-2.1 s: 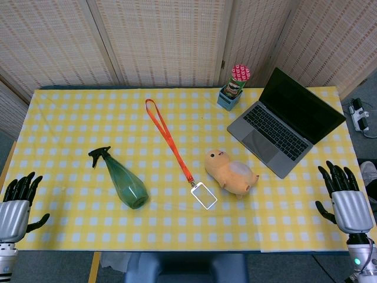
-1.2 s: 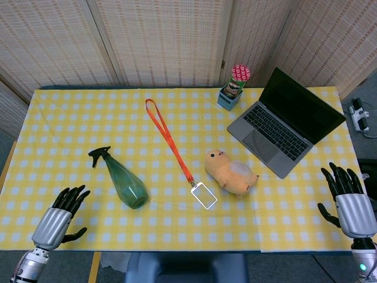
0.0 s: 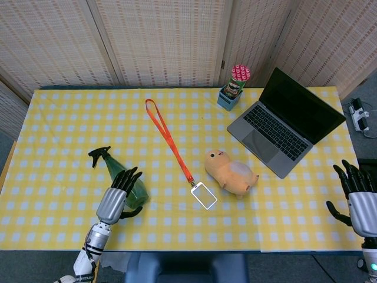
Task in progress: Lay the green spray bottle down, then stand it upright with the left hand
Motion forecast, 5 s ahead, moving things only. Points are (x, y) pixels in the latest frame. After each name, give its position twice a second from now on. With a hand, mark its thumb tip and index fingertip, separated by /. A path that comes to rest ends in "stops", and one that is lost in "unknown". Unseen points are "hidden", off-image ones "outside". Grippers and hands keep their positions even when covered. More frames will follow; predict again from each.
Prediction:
green spray bottle: (124, 181) (117, 178) (101, 170) (86, 158) (76, 148) (78, 148) stops
left hand: (141, 208)/(141, 173) (131, 202)/(130, 169) (106, 197)/(103, 164) (79, 185)/(73, 153) (62, 172)/(52, 140) (90, 188)/(83, 156) (97, 182)/(88, 146) (93, 175)/(80, 140) (86, 174)/(73, 142) (83, 174)/(69, 143) (82, 175)/(70, 144)
right hand: (328, 202)/(335, 166) (330, 202)/(337, 165) (330, 202)/(337, 165) (331, 202)/(339, 165) (333, 202)/(341, 165) stops

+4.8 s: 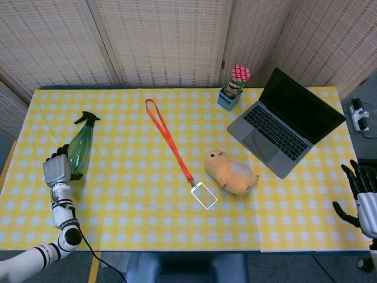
green spray bottle: (80, 148) (81, 145) (90, 163) (97, 176) (96, 172) (94, 168) (94, 168) (94, 168) (94, 168) (92, 166) (87, 163)
left hand: (82, 175)/(68, 144) (80, 175)/(71, 143) (79, 192)/(80, 160) (79, 203)/(87, 171) (75, 202)/(84, 168) (79, 194)/(80, 155) (93, 187)/(94, 154) (113, 183)/(114, 153) (120, 173)/(120, 145) (123, 165)/(123, 142) (117, 161)/(117, 141)
right hand: (334, 203)/(342, 165) (335, 203)/(343, 165) (332, 203)/(340, 166) (332, 203)/(339, 166) (332, 203)/(340, 166) (331, 204)/(339, 166) (334, 205)/(342, 167) (336, 205)/(345, 167) (339, 204)/(349, 166) stops

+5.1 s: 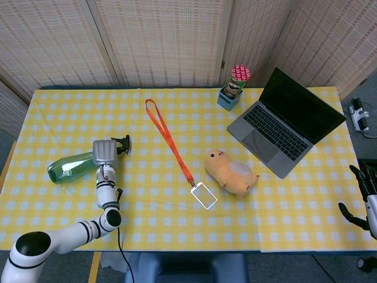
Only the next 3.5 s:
green spray bottle: (85, 163) (87, 147) (88, 140) (98, 152) stops
left hand: (116, 160)/(115, 140) (96, 147)/(94, 131) (79, 142)/(62, 120) (89, 149)/(75, 130) (91, 151)/(79, 132) (92, 151)/(80, 133) (94, 157)/(76, 127) (75, 165)/(62, 133)
right hand: (340, 204)/(350, 166) (332, 208)/(339, 170) (329, 207)/(337, 170) (330, 207)/(338, 170) (329, 208)/(338, 171) stops

